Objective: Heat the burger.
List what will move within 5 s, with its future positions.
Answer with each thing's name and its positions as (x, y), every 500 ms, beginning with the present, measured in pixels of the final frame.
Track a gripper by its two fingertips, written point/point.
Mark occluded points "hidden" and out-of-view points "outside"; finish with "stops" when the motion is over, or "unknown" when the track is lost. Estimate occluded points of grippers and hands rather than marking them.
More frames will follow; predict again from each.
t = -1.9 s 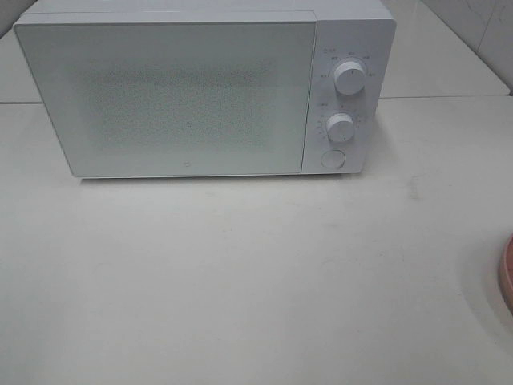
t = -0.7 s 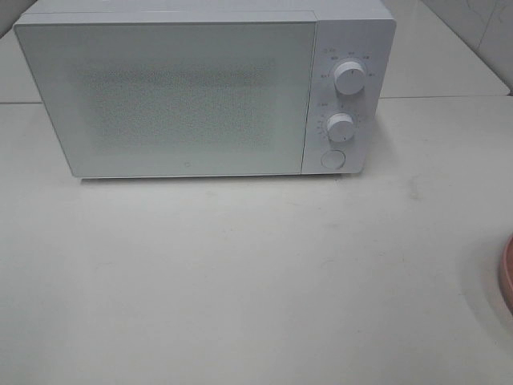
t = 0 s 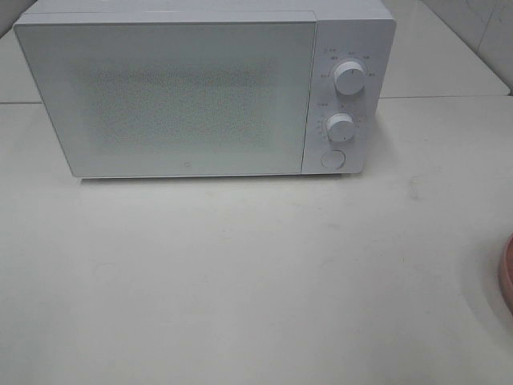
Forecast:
black robot gripper: outside (505, 115)/(503, 127) (451, 115)/(448, 126) (410, 123)/(406, 132) (375, 147)/(370, 154) (358, 183)/(352, 188) (369, 186)/(365, 193) (380, 190)/(377, 197) (374, 183)/(372, 190) (355, 171)/(354, 178) (341, 163)/(341, 170)

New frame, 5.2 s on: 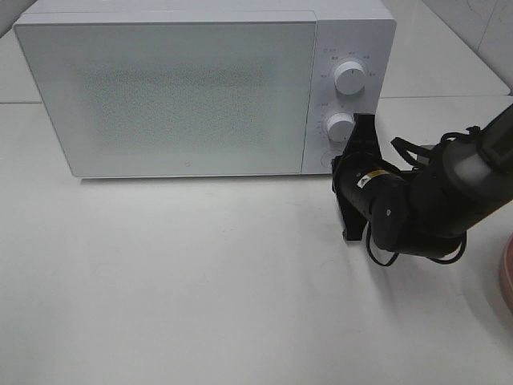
white microwave door: (176, 99) (176, 99) (176, 99) (173, 105) (154, 131) (135, 157) (117, 169) (114, 172) stops
black robot gripper: (337, 160)/(337, 167) (332, 158)/(332, 163) (328, 155)/(328, 161) (327, 154)/(327, 160) (327, 154)/(327, 160) (328, 155)/(328, 160) (336, 171)/(337, 178) (337, 195)/(340, 201) (357, 244)/(363, 248) (396, 281)/(406, 281) (444, 275)/(459, 270)

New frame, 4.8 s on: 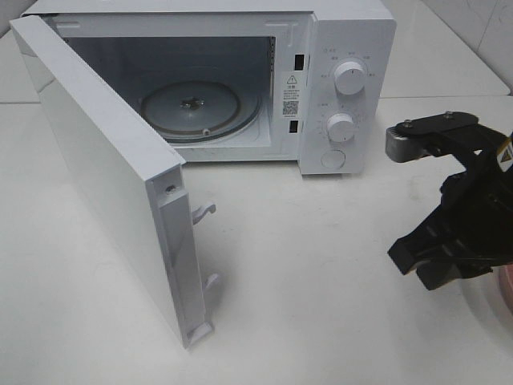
pink plate: (511, 277) (511, 277) (511, 277) (511, 277) (511, 277) hidden hidden hidden (511, 229) stops
black robot gripper: (425, 280)/(437, 277) (473, 268)/(491, 260) (489, 273)/(511, 259) (483, 289)/(511, 269) (476, 305)/(511, 279) (511, 295)/(511, 281) (511, 281)/(511, 268) (511, 269)/(511, 257) (511, 260)/(511, 248) (511, 252)/(511, 238) (511, 244)/(511, 229)

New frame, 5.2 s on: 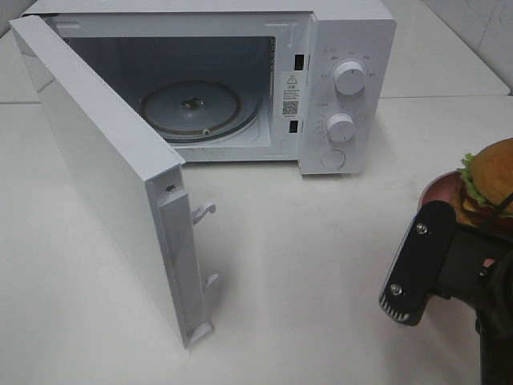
pink plate: (511, 233) (462, 242) (419, 235) (400, 228) (378, 206) (355, 192) (329, 197) (321, 196) (300, 175) (265, 160) (232, 148)
burger with lettuce and cheese: (511, 195) (454, 207) (399, 190) (375, 187) (348, 167) (323, 155) (298, 166) (291, 168) (271, 146) (237, 133) (209, 123)
black robot gripper: (511, 241)/(511, 226) (503, 249)/(507, 233) (464, 233)/(467, 217) (444, 224)/(446, 208) (416, 197)/(416, 181) (397, 178)/(396, 162) (382, 177)/(380, 162) (380, 173)/(378, 158) (356, 147)/(353, 133) (313, 128)/(310, 115) (277, 115)/(273, 103)

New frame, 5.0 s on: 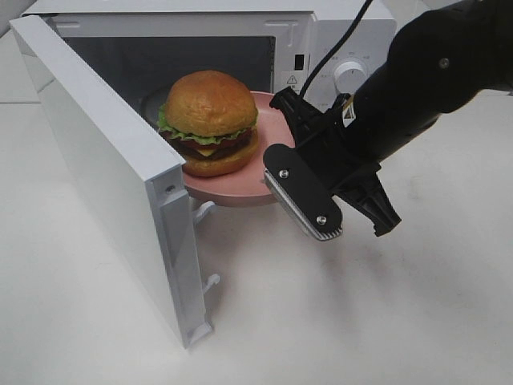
pink plate: (232, 148) (208, 136) (194, 124) (182, 115) (175, 108) (178, 105) (181, 103) stops
burger with lettuce and cheese: (209, 123) (188, 112) (176, 104) (164, 97) (154, 89) (158, 84) (160, 80) stops
black robot gripper: (277, 115)/(273, 103) (248, 103)/(244, 91) (229, 94)/(226, 84) (211, 89)/(209, 78) (196, 90)/(196, 76) (188, 97)/(194, 75) (184, 104)/(194, 74) (196, 113)/(204, 77) (208, 122)/(214, 79) (241, 138)/(245, 87) (304, 156)/(308, 112)

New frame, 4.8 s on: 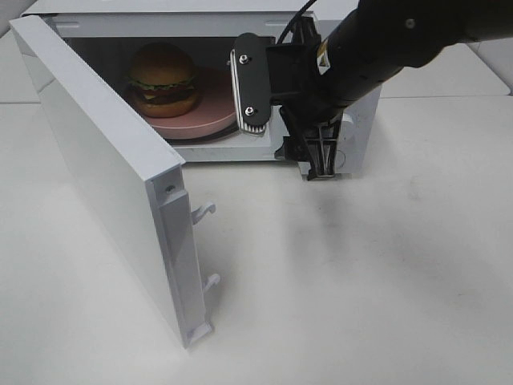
black robot gripper: (280, 154)/(283, 98) (341, 159)/(346, 132) (442, 205)/(446, 160) outside outside outside outside outside outside outside outside

